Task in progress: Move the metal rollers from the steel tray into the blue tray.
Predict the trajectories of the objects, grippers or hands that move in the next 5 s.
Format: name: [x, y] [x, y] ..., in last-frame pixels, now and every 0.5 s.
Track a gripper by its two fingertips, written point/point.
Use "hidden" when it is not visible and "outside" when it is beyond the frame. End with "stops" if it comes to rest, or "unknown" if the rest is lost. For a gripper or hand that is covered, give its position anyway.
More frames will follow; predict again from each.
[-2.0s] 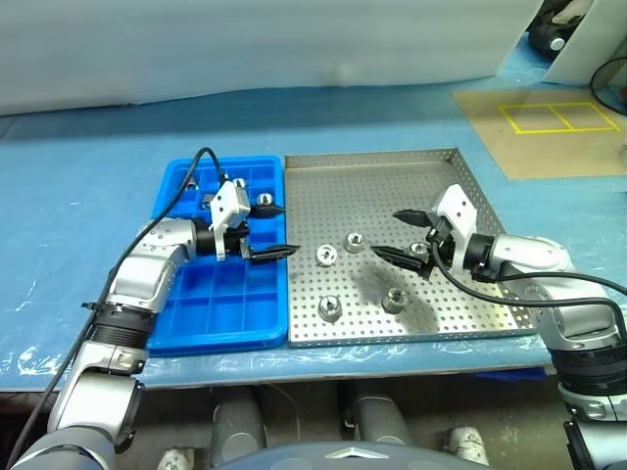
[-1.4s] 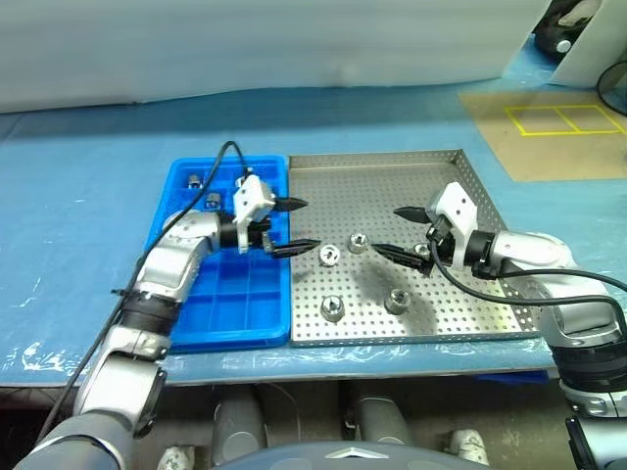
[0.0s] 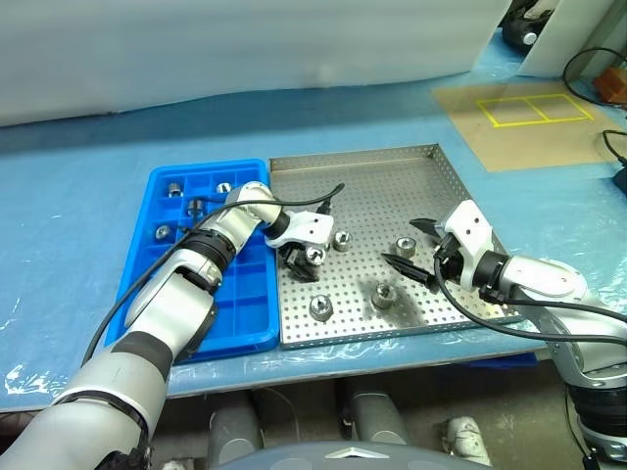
metal roller: [315, 256] [315, 255] [315, 255] [311, 244] [288, 193] [203, 227] [148, 259] [162, 265] [172, 272] [158, 280] [145, 288]
metal roller: [342, 241] [342, 241] [342, 241] [342, 240] [357, 243] [360, 243] [370, 246] [370, 245] [368, 243] [356, 242] [345, 240]
metal roller: [384, 296] [384, 296] [384, 296] [384, 296] [396, 302] [399, 303] [409, 307] [409, 306] [407, 305] [397, 300] [387, 295]
metal roller: [405, 248] [405, 248] [406, 248] [406, 248] hidden hidden [434, 260] [434, 259] [432, 258] [420, 253] [408, 248]
metal roller: [320, 307] [320, 307] [320, 307] [320, 308] [331, 309] [333, 310] [341, 310] [341, 309] [340, 307] [332, 307] [324, 307]
blue compartment tray: [199, 259] [199, 259] [199, 259] [192, 257] [204, 253] [207, 251] [220, 247] [221, 246] [219, 247] [206, 252] [192, 257]
left gripper: [331, 249]/[317, 280] [329, 250]/[322, 272] [328, 250]/[323, 270] [327, 237]/[323, 258] [304, 182]/[309, 204] [215, 214]/[223, 234] [159, 246]/[170, 264] [190, 210]/[204, 236] [229, 178]/[245, 213] [280, 202]/[289, 233] [330, 226]/[333, 253]
right gripper: [409, 221]/[381, 254] [404, 220]/[378, 254] [398, 219]/[373, 255] [380, 225]/[363, 266] [355, 215]/[342, 257] [342, 218]/[334, 258] [334, 217]/[327, 258] [341, 218]/[334, 259] [354, 220]/[344, 261] [381, 227]/[364, 266] [408, 235]/[385, 271]

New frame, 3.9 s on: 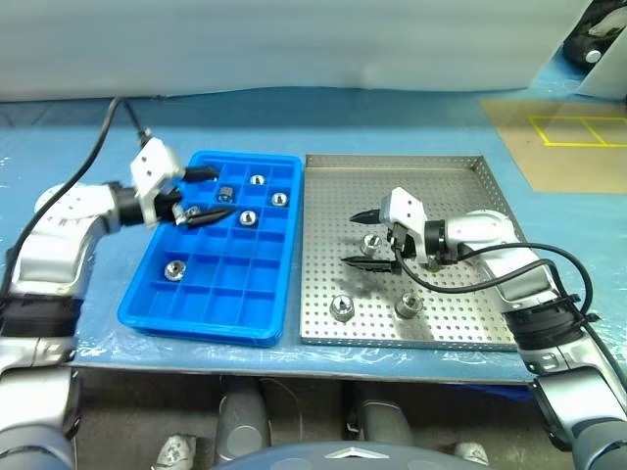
metal roller: [174, 270] [161, 278] [147, 286] [138, 292] [140, 292] [145, 288] [160, 277] [172, 270] [169, 271] [166, 273] [147, 286]
metal roller: [370, 244] [359, 242] [347, 240] [338, 239] [337, 237] [298, 220] [207, 199] [194, 225] [205, 241] [207, 249] hidden
metal roller: [409, 305] [399, 301] [389, 296] [382, 293] [382, 293] [387, 296] [398, 303] [408, 306] [406, 305] [403, 303] [388, 296]
metal roller: [434, 258] [422, 254] [411, 249] [403, 245] [403, 245] [403, 245] hidden [433, 259] [430, 258] [427, 256] [410, 248]
metal roller: [342, 307] [334, 307] [325, 307] [319, 306] [319, 306] [323, 307] [333, 308] [341, 309] [339, 308] [336, 308] [324, 308]
blue compartment tray: [221, 246] [208, 251] [195, 256] [186, 259] [186, 259] [192, 257] [206, 252] [220, 247] [217, 248] [213, 249] [194, 256]
left gripper: [219, 173]/[236, 209] [270, 197]/[280, 229] [320, 221]/[324, 249] [348, 234]/[349, 261] [345, 231]/[348, 252] [305, 213]/[310, 232] [216, 189]/[224, 209] [198, 212]/[208, 234] [209, 210]/[226, 239] [261, 177]/[277, 212] [337, 231]/[333, 270]
right gripper: [349, 218]/[340, 259] [376, 226]/[360, 265] [403, 233]/[381, 270] [421, 237]/[394, 272] [420, 234]/[392, 269] [396, 224]/[373, 261] [349, 212]/[336, 251] [340, 214]/[331, 253] [345, 217]/[335, 256] [363, 220]/[350, 258] [420, 237]/[396, 273]

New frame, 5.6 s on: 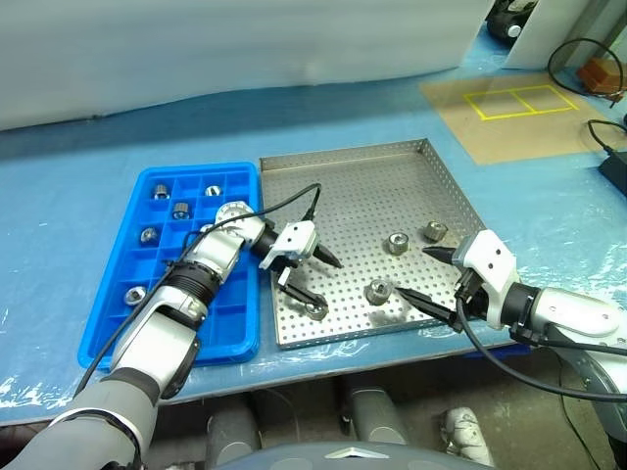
metal roller: [135, 296] [137, 294] [135, 296] [134, 298] [134, 300] [133, 302] [139, 295] [168, 273] [177, 268] stops
metal roller: hidden [177, 267] [174, 267] [174, 269] [174, 271] [173, 272] hidden [207, 251] [217, 248] stops
metal roller: [378, 292] [379, 291] [378, 291] [377, 290] [377, 266] [376, 243] [317, 219] [232, 233] [194, 282] [193, 299] [198, 309]
metal roller: [397, 243] [398, 244] [397, 243] [396, 243] [396, 242] [397, 242] [404, 245] [432, 258] hidden hidden hidden
metal roller: [435, 231] [436, 232] [434, 231] [433, 230] [434, 230] [434, 229] hidden hidden hidden [491, 258] [491, 258]
metal roller: [315, 306] [319, 305] [318, 304] [315, 301] [316, 301] [316, 302] [321, 303] [342, 305] [348, 306] stops
blue compartment tray: [181, 263] [183, 263] [181, 265] [180, 265] [180, 266] [179, 267] [187, 262] [217, 250] [225, 247] stops
left gripper: [343, 267]/[327, 305] [358, 266]/[347, 306] [383, 270]/[376, 311] [390, 275]/[385, 314] [389, 255]/[388, 286] [388, 234]/[391, 258] [333, 211]/[340, 233] [246, 220]/[255, 244] [207, 270]/[216, 293] [203, 274]/[213, 301] [225, 246]/[237, 279]
right gripper: [422, 249]/[394, 287] [413, 250]/[388, 290] [429, 253]/[403, 291] [434, 253]/[407, 289] [429, 246]/[402, 283] [423, 240]/[397, 277] [378, 213]/[359, 252] [311, 210]/[306, 255] [288, 221]/[293, 268] [288, 221]/[293, 268] [303, 214]/[306, 260]

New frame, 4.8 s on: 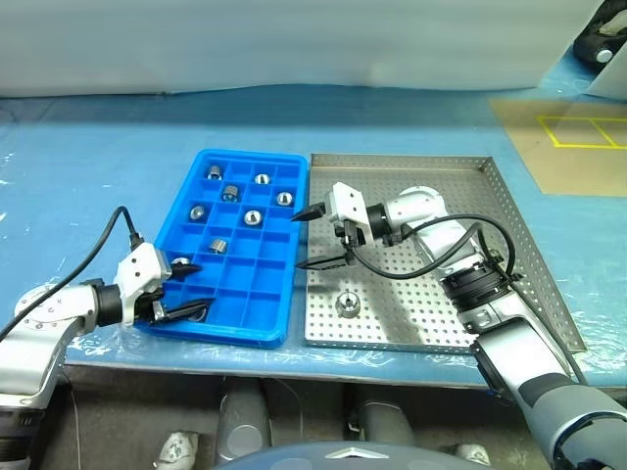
metal roller: [180, 266] [178, 266] hidden [155, 281] hidden hidden hidden [166, 272] [176, 266] stops
metal roller: [218, 246] hidden hidden hidden hidden hidden hidden [205, 249] [215, 245] stops
metal roller: [198, 310] [198, 307] hidden hidden hidden hidden [173, 319] [185, 310] [193, 305] stops
metal roller: hidden [439, 260] [423, 253] [418, 250] [411, 246] [403, 242] [352, 223] [273, 218] [238, 251] [233, 272] [232, 276]
metal roller: [491, 258] hidden hidden hidden hidden hidden hidden [478, 250] [485, 255] stops
metal roller: [348, 305] [346, 303] [334, 301] [330, 301] [327, 300] [324, 298] [326, 301] [338, 304] [344, 305] stops
blue compartment tray: [226, 246] [225, 246] [208, 250] [201, 253] [198, 254] [194, 255] [197, 254] [214, 249] [222, 245] stops
left gripper: [203, 267]/[216, 300] [258, 214]/[269, 248] [326, 208]/[330, 243] [349, 221]/[352, 257] [342, 223]/[344, 259] [331, 222]/[333, 258] [280, 211]/[287, 246] [203, 204]/[219, 236] [185, 227]/[203, 261] [186, 231]/[205, 264] [222, 211]/[237, 245]
right gripper: [290, 218]/[295, 265] [323, 209]/[322, 253] [385, 211]/[368, 247] [415, 231]/[398, 258] [413, 234]/[398, 256] [404, 232]/[393, 250] [352, 214]/[345, 234] [273, 207]/[268, 233] [238, 239]/[235, 265] [224, 250]/[225, 283] [275, 201]/[273, 236]

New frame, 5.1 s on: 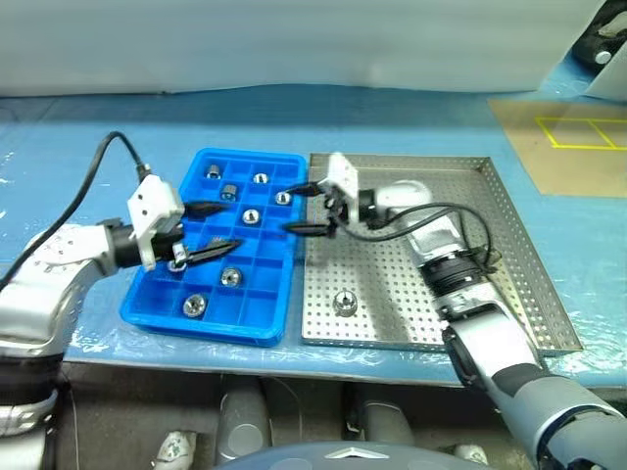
metal roller: [177, 264] [161, 275] [144, 287] [144, 287] [144, 287] hidden [168, 270] [177, 265] hidden hidden hidden
metal roller: [217, 244] hidden hidden hidden hidden [180, 261] [208, 249] [216, 245] hidden hidden hidden
metal roller: [194, 305] hidden hidden hidden hidden [164, 330] [186, 313] [194, 306] [187, 311] [179, 316] [173, 321]
metal roller: [231, 277] hidden hidden hidden hidden [200, 294] [223, 282] [230, 278] [223, 282] [216, 285] hidden
metal roller: [487, 257] hidden [447, 234] [446, 234] [445, 233] [379, 199] [283, 220] [273, 242] [265, 246] [257, 251] hidden
metal roller: [345, 303] [333, 301] [321, 300] [321, 300] [322, 300] [319, 301] [339, 304] [344, 305] [338, 303] [332, 301] [326, 300]
blue compartment tray: [224, 244] [208, 250] [190, 257] [190, 257] [191, 257] [187, 259] [216, 248] [223, 245] [214, 248] [205, 251] [198, 254]
left gripper: [229, 207]/[244, 241] [296, 199]/[305, 233] [358, 205]/[361, 239] [352, 206]/[355, 240] [348, 207]/[351, 241] [288, 222]/[291, 257] [218, 223]/[232, 258] [213, 232]/[229, 267] [262, 239]/[270, 276] [312, 246]/[312, 284] [314, 256]/[311, 296]
right gripper: [285, 191]/[282, 227] [379, 195]/[360, 220] [459, 213]/[428, 229] [444, 224]/[424, 235] [442, 224]/[423, 232] [372, 187]/[357, 202] [267, 212]/[266, 233] [257, 227]/[255, 253] [300, 231]/[297, 260] [344, 234]/[339, 267] [342, 246]/[337, 282]

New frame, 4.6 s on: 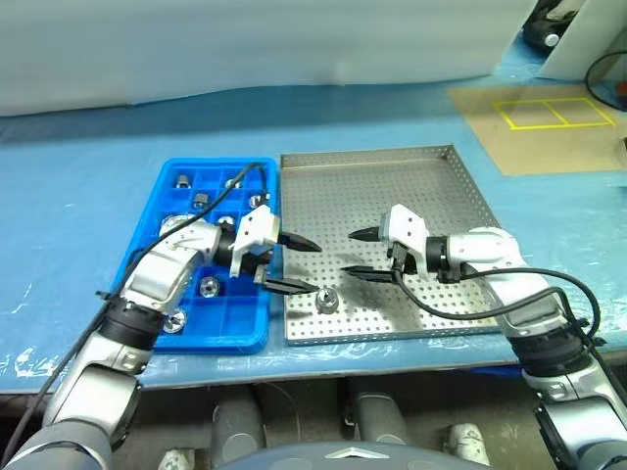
metal roller: hidden hidden hidden [189, 250] hidden hidden hidden [214, 245] stops
metal roller: [173, 320] [173, 321] [173, 321] [175, 320] [176, 319] [178, 317] [185, 312] [192, 306] stops
metal roller: [209, 287] hidden hidden hidden hidden hidden hidden [228, 278] stops
metal roller: hidden hidden hidden [251, 252] hidden hidden hidden [270, 248] stops
metal roller: [326, 301] [326, 300] [326, 300] [328, 299] [329, 293] [323, 288] [290, 280] [257, 280] [259, 291] [262, 302] [261, 311]
blue compartment tray: [198, 254] [198, 254] [197, 254] [199, 254] [200, 253] [203, 252] [213, 249] [222, 245] stops
left gripper: [322, 250]/[319, 289] [311, 257]/[309, 298] [300, 265]/[298, 306] [292, 266]/[291, 308] [290, 261]/[290, 304] [281, 256]/[283, 296] [243, 241]/[251, 280] [208, 237]/[221, 276] [228, 226]/[241, 264] [248, 215]/[261, 251] [271, 206]/[282, 240]
right gripper: [348, 235]/[340, 268] [340, 249]/[336, 285] [333, 262]/[332, 302] [327, 265]/[324, 302] [322, 274]/[320, 304] [312, 278]/[310, 303] [280, 269]/[279, 296] [243, 270]/[246, 300] [269, 232]/[268, 264] [295, 194]/[289, 228] [331, 168]/[320, 203]

